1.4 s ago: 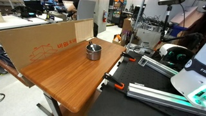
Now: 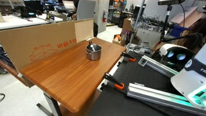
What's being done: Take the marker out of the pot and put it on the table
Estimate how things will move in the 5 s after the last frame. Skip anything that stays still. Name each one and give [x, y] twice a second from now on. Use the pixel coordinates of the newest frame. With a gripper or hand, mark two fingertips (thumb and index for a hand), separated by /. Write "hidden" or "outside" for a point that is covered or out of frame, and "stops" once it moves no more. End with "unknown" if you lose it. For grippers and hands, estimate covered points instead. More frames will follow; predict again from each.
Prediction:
human hand: outside outside outside outside outside [167, 28]/[163, 30] [172, 6]/[168, 7] [172, 7]/[167, 8] [172, 15]/[167, 17] [172, 21]/[167, 23] [172, 25]/[167, 29]
gripper: outside outside outside outside outside outside outside outside [117, 5]/[110, 0] [108, 18]/[100, 16] [104, 28]/[95, 28]

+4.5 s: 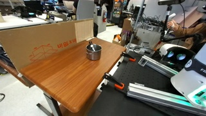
black and white marker: [93, 49] [93, 49] [93, 49] [93, 49] [93, 49] [92, 49] [90, 44] [89, 37] [89, 44] [88, 52] [85, 59]
human hand: [172, 21]/[167, 24] [172, 26]/[166, 29] [172, 30]/[167, 34] [171, 33]/[166, 36] [170, 34]/[165, 37] [170, 33]/[165, 36] [169, 26]/[164, 29] [168, 19]/[163, 21] [170, 24]/[164, 27] [171, 30]/[165, 33] [171, 37]/[166, 41]
gripper: [108, 19]/[100, 17] [104, 29]/[94, 29] [100, 37]/[91, 39] [97, 41]/[87, 44] [93, 44]/[87, 46] [90, 45]/[88, 46] [89, 43]/[87, 44] [87, 31]/[85, 32] [84, 29]/[82, 29] [85, 45]/[83, 46] [81, 52]/[79, 53]

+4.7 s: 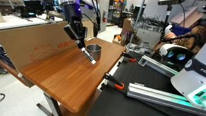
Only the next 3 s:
black and white marker: [88, 55] [84, 61] [82, 63] stops
human hand: [170, 32]/[165, 35] [171, 40]/[167, 43] outside outside [169, 28]/[164, 31] outside outside
gripper: [84, 47]/[82, 48] [81, 55]/[79, 56] [78, 57]/[76, 59] [79, 55]/[70, 59] [77, 49]/[66, 53] [74, 32]/[62, 34] [78, 30]/[67, 31]

